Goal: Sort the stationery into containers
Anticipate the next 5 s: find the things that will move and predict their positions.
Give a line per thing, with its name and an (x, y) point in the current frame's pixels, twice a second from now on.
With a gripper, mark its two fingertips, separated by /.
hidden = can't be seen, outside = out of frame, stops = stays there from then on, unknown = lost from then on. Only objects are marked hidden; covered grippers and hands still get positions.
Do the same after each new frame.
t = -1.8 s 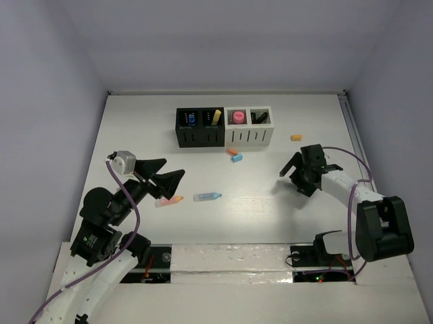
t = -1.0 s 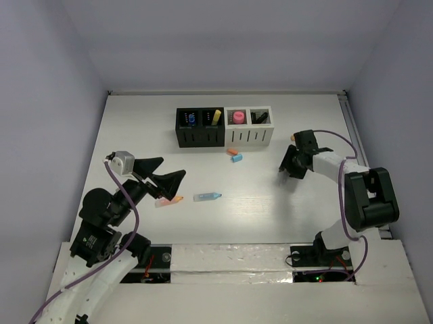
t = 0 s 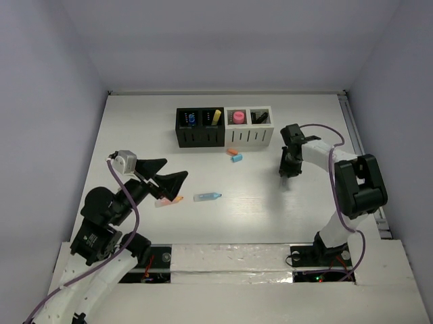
grey highlighter with orange tip: (286, 177) (252, 160) (222, 157) (213, 155) (209, 157) (207, 159) (207, 159) (206, 159) (205, 160) (203, 162) (201, 165)
left gripper: (167, 160)/(188, 173) (187, 167)/(205, 177) (195, 161)/(214, 175) (201, 159)/(219, 172) (200, 156)/(218, 168) (200, 156)/(219, 167) (200, 156)/(219, 168) (200, 158)/(217, 170) (197, 160)/(213, 171) (196, 165)/(211, 173) (195, 171)/(209, 176)
right gripper: (281, 175)/(289, 176) (248, 155)/(256, 160) (217, 151)/(226, 158) (209, 150)/(219, 157) (205, 153)/(215, 160) (203, 156)/(215, 163) (203, 155)/(216, 163) (204, 156)/(217, 166) (204, 159)/(219, 170) (208, 161)/(222, 169) (214, 162)/(226, 167)

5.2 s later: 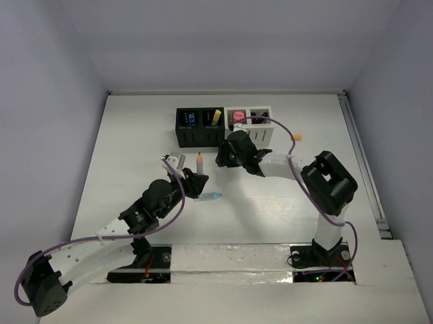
grey highlighter with orange tip: (200, 167) (201, 168) (202, 169) (202, 169) (203, 169) (203, 169) (203, 169) (203, 170) (203, 171) (205, 171) (210, 171)
salmon-orange cap: hidden hidden hidden hidden hidden hidden (242, 186) (244, 186) (246, 186) (244, 176) (228, 134)
left gripper: (194, 173)/(208, 177) (195, 174)/(210, 178) (196, 175)/(210, 179) (196, 175)/(210, 179) (197, 175)/(211, 179) (197, 175)/(211, 179) (198, 175)/(212, 179) (198, 176)/(211, 180) (198, 176)/(211, 181) (199, 176)/(213, 181) (204, 177)/(217, 182)
right gripper: (216, 162)/(228, 166) (218, 161)/(229, 163) (223, 157)/(233, 159) (227, 157)/(235, 159) (230, 168)/(239, 169) (233, 179)/(243, 178) (235, 190)/(247, 188) (238, 187)/(248, 185) (241, 185)/(250, 183) (241, 176)/(248, 175) (225, 130)/(232, 140)

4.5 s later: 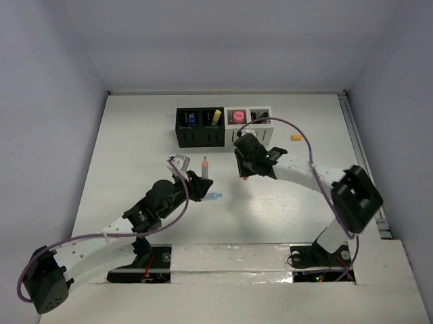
grey highlighter with orange tip: (205, 171) (210, 171) (212, 169) (214, 166) (212, 165) (211, 163) (209, 164) (208, 165) (207, 165) (205, 167) (204, 172)
salmon-orange cap: (244, 176) (228, 134) (219, 140) (212, 144) (211, 145) (210, 147) (208, 149) (209, 148) (206, 148) (204, 151) (204, 159)
left gripper: (199, 176)/(213, 181) (204, 177)/(217, 182) (207, 173)/(219, 178) (209, 170)/(221, 174) (207, 167)/(220, 172) (206, 166)/(218, 170) (205, 166)/(217, 170) (204, 168)/(216, 173) (202, 169)/(215, 173) (200, 170)/(213, 175) (200, 175)/(211, 181)
right gripper: (241, 176)/(248, 175) (225, 130)/(232, 140) (216, 135)/(223, 145) (208, 139)/(216, 149) (208, 140)/(216, 150) (207, 141)/(215, 152) (205, 143)/(213, 155) (205, 146)/(213, 156) (201, 147)/(210, 155) (199, 149)/(207, 157) (200, 156)/(209, 164)

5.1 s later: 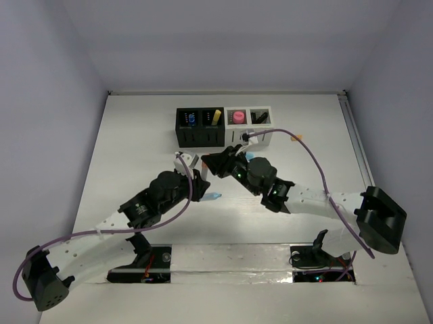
grey highlighter with orange tip: (204, 173) (203, 172) (203, 167) hidden hidden (210, 123) stops
salmon-orange cap: (204, 161) (202, 162) (202, 159) hidden hidden (210, 119) stops
blue highlighter: (207, 196) (207, 196) (207, 196) (207, 196) (207, 196) (207, 196) (207, 196) (209, 196) (207, 191) (206, 188) (209, 186)
left gripper: (200, 176)/(210, 183) (199, 173)/(210, 181) (187, 162)/(207, 172) (175, 163)/(197, 172) (163, 164)/(187, 172) stops
right gripper: (201, 157)/(209, 165) (199, 157)/(207, 166) (200, 148)/(208, 157) (203, 134)/(211, 140) (206, 120)/(215, 123) (208, 133)/(220, 136) (212, 190)/(226, 195) (203, 200)/(220, 199) (201, 197)/(215, 194) (201, 194)/(212, 190) (204, 191)/(213, 189)

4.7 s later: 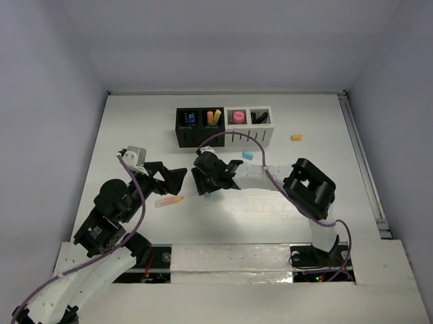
blue highlighter: (206, 188) (211, 184) (221, 142) (217, 152) (213, 155) (208, 159) (206, 162) (203, 165) stops
blue cap: (248, 155) (248, 155) hidden hidden hidden hidden hidden (248, 155) (248, 156) (243, 158) (235, 161)
left gripper: (162, 163)/(187, 169) (164, 163)/(186, 169) (180, 163)/(204, 173) (195, 160)/(219, 172) (198, 157)/(218, 168) (198, 157)/(214, 166) (198, 163)/(212, 169) (196, 169)/(208, 173) stops
right gripper: (200, 195)/(212, 191) (206, 189)/(214, 187) (217, 138)/(225, 151) (212, 148)/(223, 159) (208, 152)/(219, 162) (205, 156)/(216, 165) (219, 159)/(234, 168) (244, 163)/(258, 167) (239, 156)/(252, 159) (236, 158)/(247, 161) (233, 166)/(240, 169)

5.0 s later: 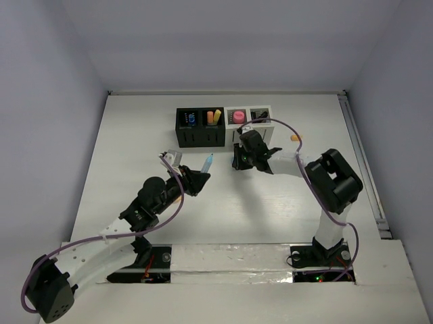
blue cap: (235, 161) (231, 182) (232, 188) (231, 188) (230, 187) (229, 184) (228, 182) (228, 181) (234, 182) hidden (221, 138)
right gripper: (233, 166)/(240, 169) (231, 191)/(238, 192) (231, 186)/(244, 187) (222, 201)/(237, 198) (223, 198)/(237, 196) (223, 191)/(235, 189) (222, 186)/(233, 184) (224, 183)/(233, 181) (229, 184)/(237, 182) (224, 151)/(231, 159) (218, 137)/(225, 143)

